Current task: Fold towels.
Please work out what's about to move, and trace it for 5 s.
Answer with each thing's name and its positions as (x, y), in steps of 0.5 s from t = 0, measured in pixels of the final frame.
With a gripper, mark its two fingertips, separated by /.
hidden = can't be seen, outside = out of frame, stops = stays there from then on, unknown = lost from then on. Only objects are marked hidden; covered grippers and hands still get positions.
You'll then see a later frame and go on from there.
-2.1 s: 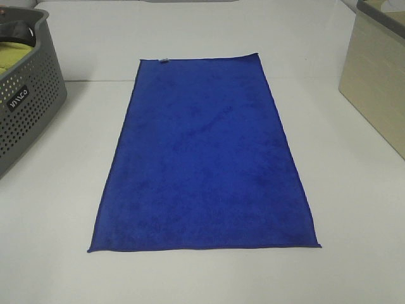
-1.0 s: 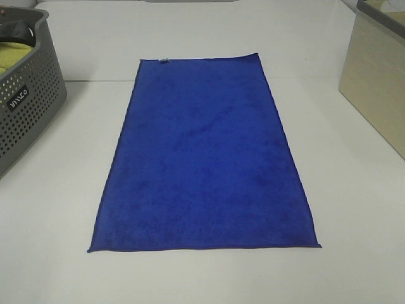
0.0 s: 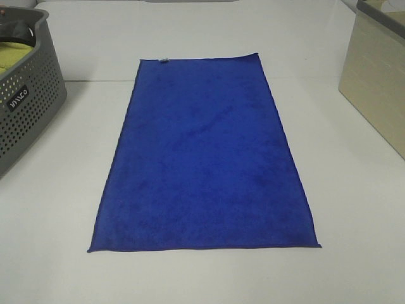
left gripper: outside outside outside outside outside outside outside (94, 200)/(59, 230) (109, 202)/(76, 229) (133, 206)/(101, 227) (137, 211)/(114, 226)
right gripper: outside outside outside outside outside outside outside (347, 184)/(378, 202) (330, 197)/(360, 216) (299, 208)/(326, 225) (284, 216)/(302, 228)

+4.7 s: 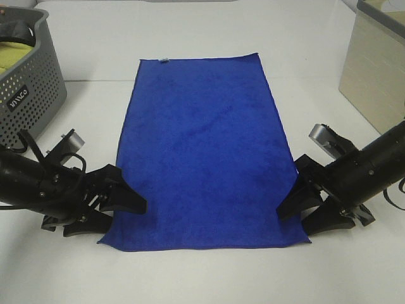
blue towel: (204, 161) (203, 163) (204, 169) (205, 191) (205, 185) (207, 142) (206, 122) (199, 113) (199, 116) (198, 120) (198, 122)
left gripper: (146, 207)/(114, 226) (130, 215)/(115, 226) (115, 228)/(113, 232) (103, 259)/(100, 265) (103, 244)/(100, 250) (122, 134)/(120, 138) (136, 83)/(134, 87) (132, 64)/(130, 68) (131, 74)/(129, 77) (135, 73)/(131, 80) (139, 75)/(130, 86)
right gripper: (278, 214)/(304, 229) (288, 218)/(301, 227) (301, 227)/(304, 232) (326, 252)/(330, 259) (334, 226)/(339, 233) (305, 109)/(307, 114) (281, 60)/(284, 64) (266, 60)/(268, 64) (262, 67)/(265, 71) (258, 77)/(271, 81) (259, 86)/(286, 91)

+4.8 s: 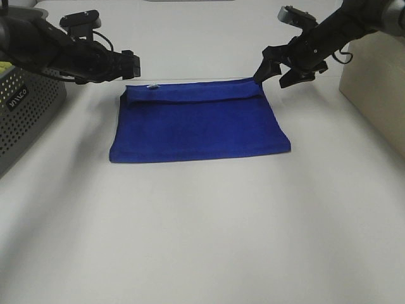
blue towel: (198, 122) (198, 122) (198, 122) (198, 122) (199, 122) (199, 122) (199, 127) (199, 141) (199, 155) (199, 147) (198, 130)
left gripper: (139, 65)/(134, 75) (138, 90)/(123, 102) (137, 116)/(112, 130) (138, 139)/(104, 155) (161, 138)/(125, 146) (159, 140)/(125, 146) (151, 148)/(123, 153) (135, 167)/(118, 171) (119, 186)/(113, 188) (121, 160)/(118, 162) (130, 119)/(127, 120)
right gripper: (255, 80)/(282, 85) (265, 94)/(292, 101) (276, 108)/(303, 117) (283, 121)/(311, 132) (262, 131)/(289, 140) (265, 130)/(291, 140) (271, 136)/(293, 146) (280, 153)/(294, 160) (289, 171)/(295, 174) (282, 149)/(285, 151) (269, 113)/(273, 115)

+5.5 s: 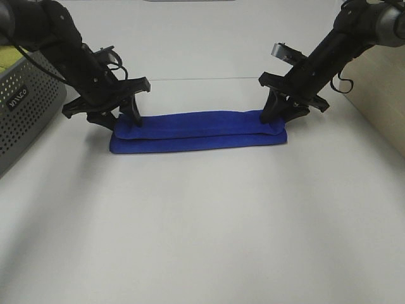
blue towel: (198, 132) (198, 132) (199, 132) (200, 132) (173, 124) (181, 116) (198, 121) (204, 121) stops
left gripper: (139, 125)/(118, 129) (133, 125)/(97, 131) (143, 129)/(108, 140) (134, 131)/(127, 134) (110, 102)/(106, 104) (156, 75)/(152, 76) (212, 102)/(208, 104) (236, 80)/(214, 97) (191, 40)/(171, 58) (177, 33)/(157, 52) (162, 25)/(143, 45)
right gripper: (262, 120)/(277, 122) (264, 107)/(293, 115) (264, 104)/(296, 113) (264, 104)/(297, 113) (267, 106)/(299, 114) (264, 104)/(297, 113) (263, 103)/(295, 113) (257, 96)/(288, 109) (223, 50)/(251, 73) (217, 73)/(241, 93) (211, 96)/(232, 114)

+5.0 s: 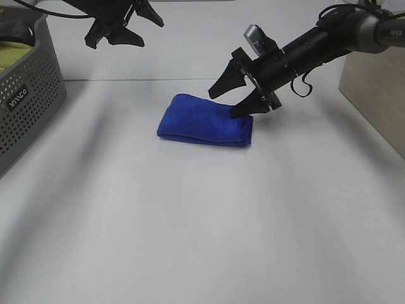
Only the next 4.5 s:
right gripper: (211, 96)/(232, 114) (229, 99)/(255, 112) (265, 51)/(301, 60) (347, 89)/(379, 98) outside outside outside outside outside outside

